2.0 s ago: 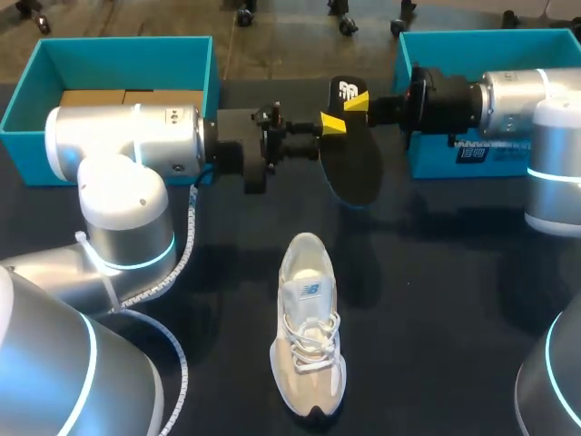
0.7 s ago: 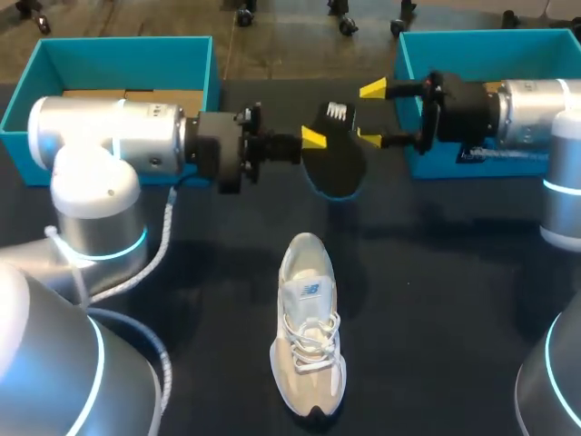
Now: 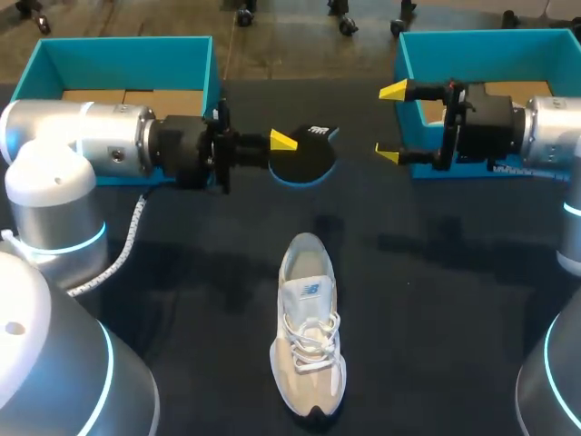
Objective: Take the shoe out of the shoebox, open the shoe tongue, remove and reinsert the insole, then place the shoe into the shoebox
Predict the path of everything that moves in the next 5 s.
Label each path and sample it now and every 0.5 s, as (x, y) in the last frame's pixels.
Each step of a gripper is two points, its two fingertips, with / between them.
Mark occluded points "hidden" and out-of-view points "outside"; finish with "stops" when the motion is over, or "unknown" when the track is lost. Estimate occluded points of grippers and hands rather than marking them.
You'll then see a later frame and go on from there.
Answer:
black and blue insole: (305, 157) (298, 144) (300, 138) (294, 144) (283, 145) (282, 153) (288, 165) (294, 175) (296, 178) (298, 181) (299, 182)
robot's left gripper: (296, 149)/(296, 152) (287, 140)/(286, 144) (288, 136)/(287, 140) (285, 149)/(285, 152) (269, 131)/(269, 132) (271, 144)/(271, 143) (279, 152)/(279, 150) (282, 156)/(282, 154) stops
robot's right gripper: (379, 98)/(376, 145) (379, 98)/(376, 145) (379, 98)/(376, 145) (379, 98)/(376, 145) (379, 98)/(376, 145) (379, 98)/(376, 145) (375, 101)/(378, 146) (357, 88)/(379, 127) (329, 80)/(367, 116) (302, 78)/(353, 107) (291, 93)/(351, 108)

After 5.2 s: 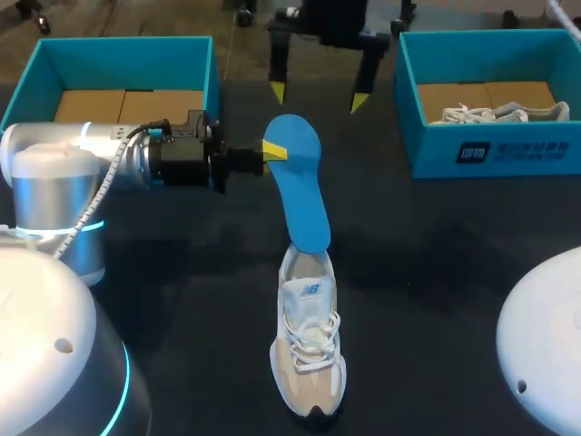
black and blue insole: (299, 182) (299, 182) (299, 182) (299, 182) (293, 170) (286, 154) (281, 133) (278, 118) (273, 117) (276, 123) (273, 148)
robot's left gripper: (286, 158)/(286, 156) (286, 158)/(286, 156) (286, 158)/(286, 156) (286, 158)/(286, 156) (283, 157)/(283, 154) (273, 146)/(273, 145) (271, 128)/(270, 129) (269, 124)/(269, 126) (265, 124)/(265, 127) (267, 126)/(266, 129) (263, 148)/(263, 152)
robot's right gripper: (285, 101)/(347, 109) (276, 100)/(338, 107) (309, 91)/(367, 112) (327, 98)/(374, 129) (339, 99)/(370, 142) (348, 99)/(364, 148) (351, 103)/(362, 152) stops

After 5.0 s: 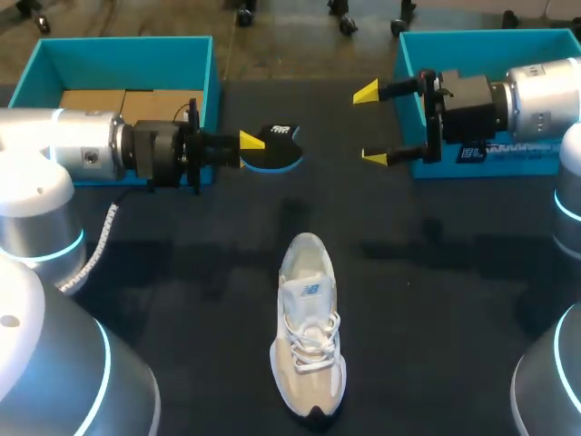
black and blue insole: (273, 148) (273, 151) (269, 144) (270, 144) (273, 148) (276, 144) (283, 144) (289, 144) stops
robot's left gripper: (263, 148)/(263, 152) (263, 151)/(263, 155) (260, 148)/(260, 151) (257, 142)/(257, 145) (263, 146)/(263, 148) (267, 142)/(267, 144) (275, 142)/(275, 144) (281, 142)/(281, 144) stops
robot's right gripper: (354, 103)/(362, 151) (354, 104)/(362, 152) (354, 103)/(362, 151) (353, 103)/(361, 151) (343, 116)/(354, 162) (329, 131)/(338, 174) (306, 129)/(319, 170) (288, 143)/(298, 170) (286, 154)/(293, 173) (287, 153)/(294, 170) (292, 154)/(296, 165)

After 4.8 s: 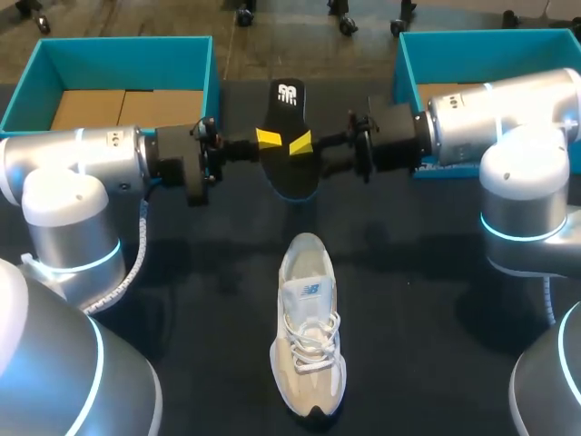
black and blue insole: (290, 144) (290, 144) (292, 146) (295, 146) (303, 141) (303, 140) (309, 148) (310, 149) (313, 155) (303, 168) (303, 174)
robot's left gripper: (280, 142)/(280, 144) (281, 143)/(281, 145) (283, 144)/(283, 146) (276, 141)/(276, 163) (265, 141)/(247, 179) (266, 144)/(245, 182) (238, 177)/(207, 219) (246, 189)/(211, 232) (247, 198)/(221, 242) (251, 218)/(234, 259) (260, 236)/(246, 278)
robot's right gripper: (290, 152)/(295, 167) (293, 156)/(296, 165) (294, 161)/(295, 163) (298, 162)/(299, 163) (309, 164)/(309, 165) (309, 164)/(309, 164) (316, 179)/(316, 179) (318, 180)/(319, 180) (318, 190)/(318, 189) (307, 204)/(307, 204) (305, 210)/(305, 210)

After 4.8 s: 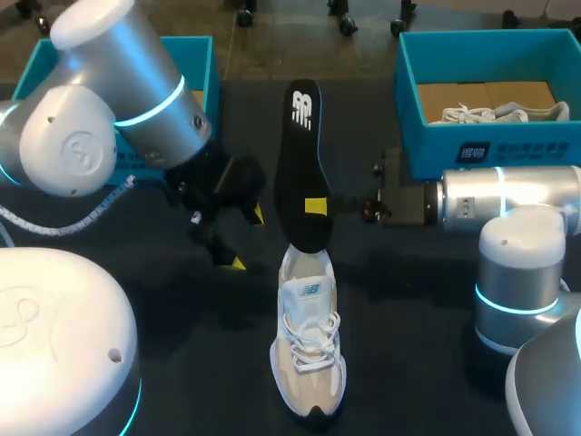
black and blue insole: (302, 170) (303, 181) (300, 187) (308, 193) (305, 192) (307, 197) (309, 202) (311, 211) (311, 223) (311, 235) (305, 232)
robot's left gripper: (254, 225)/(238, 266) (260, 241)/(246, 282) (260, 249)/(247, 289) (263, 247)/(250, 286) (264, 252)/(254, 293) (267, 254)/(258, 294) stops
robot's right gripper: (306, 206)/(306, 206) (304, 218)/(304, 218) (302, 225)/(302, 224) (307, 233)/(308, 232) (303, 231)/(303, 230) (300, 236)/(301, 236) (302, 241)/(303, 240) (307, 248)/(307, 248) (308, 259)/(308, 259) (307, 274)/(308, 273) (301, 269)/(304, 266)

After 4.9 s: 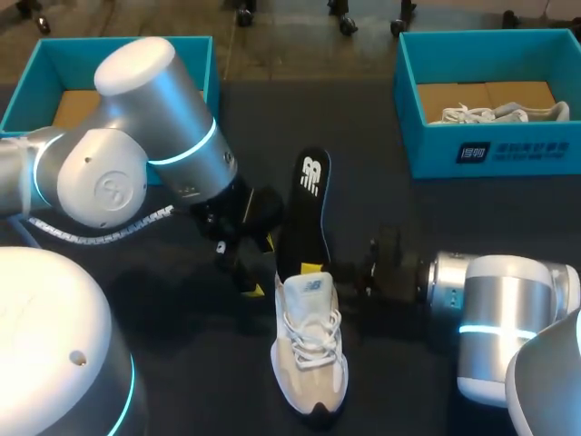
black and blue insole: (305, 233) (304, 231) (303, 230) (303, 237) (304, 247) (306, 256) (307, 258) (307, 257) (309, 268) (310, 277) (309, 277)
robot's right gripper: (302, 271)/(305, 268) (298, 268)/(301, 264) (297, 268)/(301, 262) (291, 256)/(296, 248) (289, 244)/(290, 244) (294, 270)/(294, 269) (290, 267)/(294, 262) (298, 247)/(298, 246) (295, 264)/(295, 264) (294, 275)/(294, 273) (290, 258)/(292, 255)

